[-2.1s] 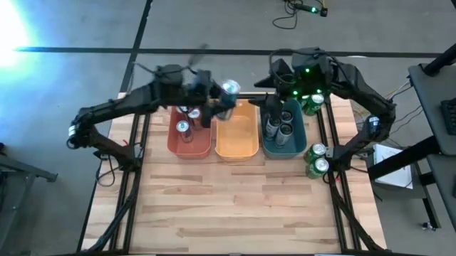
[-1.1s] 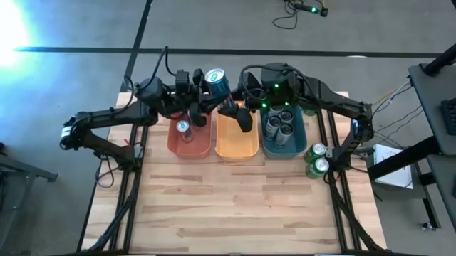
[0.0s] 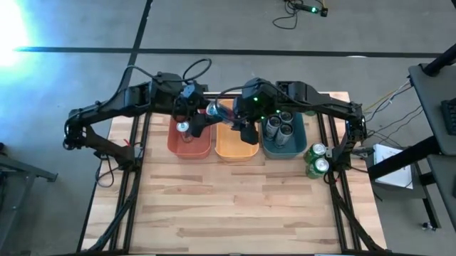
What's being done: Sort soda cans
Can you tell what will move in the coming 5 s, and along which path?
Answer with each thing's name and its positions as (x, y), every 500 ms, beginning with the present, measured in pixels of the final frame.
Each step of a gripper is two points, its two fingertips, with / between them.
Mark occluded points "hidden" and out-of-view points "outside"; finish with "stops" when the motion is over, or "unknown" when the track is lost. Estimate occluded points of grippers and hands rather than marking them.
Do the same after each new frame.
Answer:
blue and silver can: (222, 114) (225, 117) (225, 117) (224, 121) hidden hidden hidden hidden (192, 132) stops
left gripper: (222, 106)/(221, 120) (223, 110)/(220, 123) (223, 110)/(220, 124) (222, 113)/(219, 126) (214, 119)/(207, 129) (204, 125)/(194, 132) (199, 128)/(187, 133) (199, 128)/(187, 132) (199, 129)/(187, 132) (204, 121)/(192, 131) (215, 109)/(213, 125)
right gripper: (231, 112)/(227, 125) (233, 114)/(230, 128) (234, 114)/(230, 128) (238, 113)/(234, 132) (240, 111)/(237, 131) (243, 110)/(240, 129) (245, 110)/(242, 130) (247, 114)/(245, 134) (255, 111)/(254, 132) (267, 113)/(267, 131) (285, 125)/(285, 141)

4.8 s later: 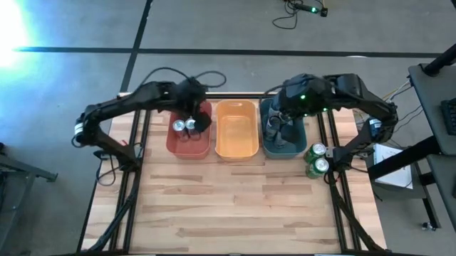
green soda can: (314, 154) (314, 154) (314, 154) (314, 154) (314, 155) (309, 158) (305, 162) (306, 166) (305, 166) (304, 166) (291, 166)
left gripper: (207, 112)/(199, 128) (224, 106)/(228, 122) (228, 118)/(231, 135) (229, 124)/(231, 141) (222, 130)/(223, 146) (208, 124)/(207, 142) (193, 117)/(192, 136) (189, 115)/(188, 133) stops
right gripper: (275, 116)/(274, 133) (296, 135)/(297, 150) (308, 138)/(305, 152) (311, 144)/(309, 161) (308, 145)/(312, 161) (304, 148)/(309, 163) (300, 153)/(306, 166) (302, 158)/(309, 171) (302, 158)/(308, 172) (301, 159)/(306, 172) (289, 158)/(295, 172)

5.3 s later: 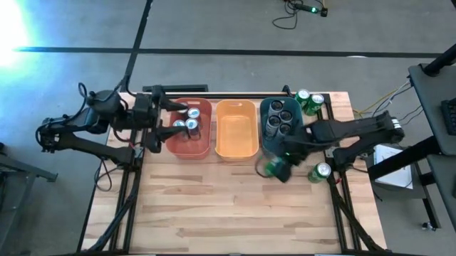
green soda can: (275, 166) (233, 123) (237, 121) (241, 119) stops
green soda can: (319, 173) (319, 173) (319, 173) (319, 173) (319, 173) (319, 173) (319, 173) hidden hidden (311, 178) (304, 192)
left gripper: (188, 107)/(187, 128) (188, 108)/(190, 124) (186, 116)/(190, 129) (186, 115)/(189, 127) (182, 105)/(179, 117) (165, 102)/(150, 121) (186, 111)/(175, 129) (211, 128)/(205, 145) (221, 131)/(216, 148) (219, 133)/(215, 151) (205, 127)/(204, 144)
right gripper: (274, 158)/(281, 171) (232, 116)/(239, 128) (233, 117)/(244, 123) (234, 118)/(248, 120) (234, 115)/(251, 119) (244, 117)/(261, 123) (288, 158)/(301, 166) (313, 168)/(326, 174) (312, 169)/(326, 175) (305, 175)/(319, 180) (297, 189)/(311, 194)

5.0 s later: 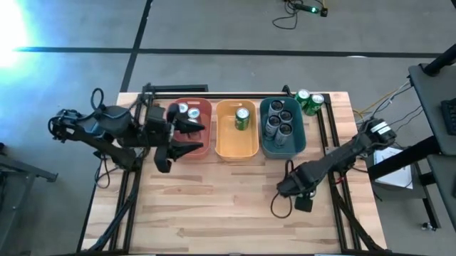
green soda can: (304, 192) (276, 194) (256, 164) (236, 133) (243, 137) stops
left gripper: (205, 127)/(204, 144) (180, 114)/(179, 129) (179, 122)/(180, 136) (179, 129)/(182, 144) (179, 127)/(183, 140) (177, 122)/(180, 136) (173, 117)/(176, 131) (173, 123)/(176, 137) (179, 135)/(177, 151) (180, 137)/(177, 154) (179, 126)/(180, 142)
right gripper: (297, 189)/(311, 194) (271, 191)/(286, 196) (250, 161)/(265, 165) (230, 130)/(244, 134) (236, 134)/(251, 137) (237, 134)/(253, 137) (236, 127)/(254, 131) (258, 111)/(276, 116) (295, 95)/(313, 99) (296, 91)/(314, 96) (297, 84)/(314, 87)

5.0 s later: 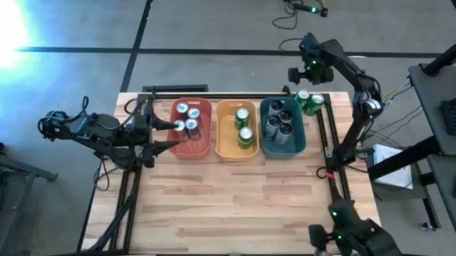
green soda can: (301, 100) (301, 100) (301, 99) (301, 99) (301, 98) (300, 98) (301, 95) (289, 83) (248, 104) (228, 124) (230, 126)
left gripper: (179, 126)/(180, 142) (177, 120)/(176, 137) (177, 122)/(176, 139) (177, 122)/(176, 139) (177, 122)/(177, 140) (177, 122)/(177, 140) (177, 122)/(177, 139) (167, 116)/(169, 131) (161, 110)/(165, 121) stops
right gripper: (297, 84)/(314, 87) (296, 89)/(313, 90) (295, 93)/(312, 95) (294, 95)/(311, 96) (294, 95)/(310, 96) (294, 95)/(309, 97) (295, 93)/(309, 95) (283, 81)/(297, 84) (243, 100)/(256, 106) (222, 120)/(236, 125) (223, 123)/(238, 126)

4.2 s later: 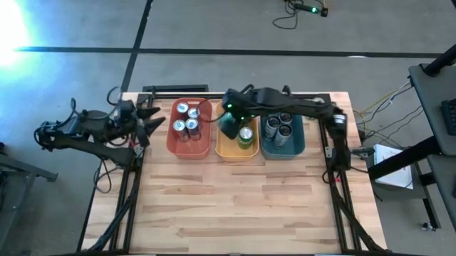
green soda can: (314, 109) (314, 109) (314, 109) (314, 109) (314, 109) (314, 109) (314, 109) hidden hidden hidden (237, 137)
left gripper: (160, 109)/(166, 118) (161, 109)/(167, 118) (162, 109)/(167, 118) (159, 105)/(164, 114) (154, 99)/(158, 109) (155, 104)/(160, 114) (153, 104)/(162, 115) (155, 104)/(163, 117) (157, 106)/(164, 121) stops
right gripper: (222, 118)/(235, 124) (222, 121)/(237, 125) (223, 124)/(239, 127) (236, 113)/(252, 116) (277, 88)/(292, 92) (303, 102)/(317, 108) (307, 105)/(322, 111) (308, 98)/(322, 104) (308, 89)/(322, 96) (278, 102)/(287, 112) (235, 129)/(242, 143)

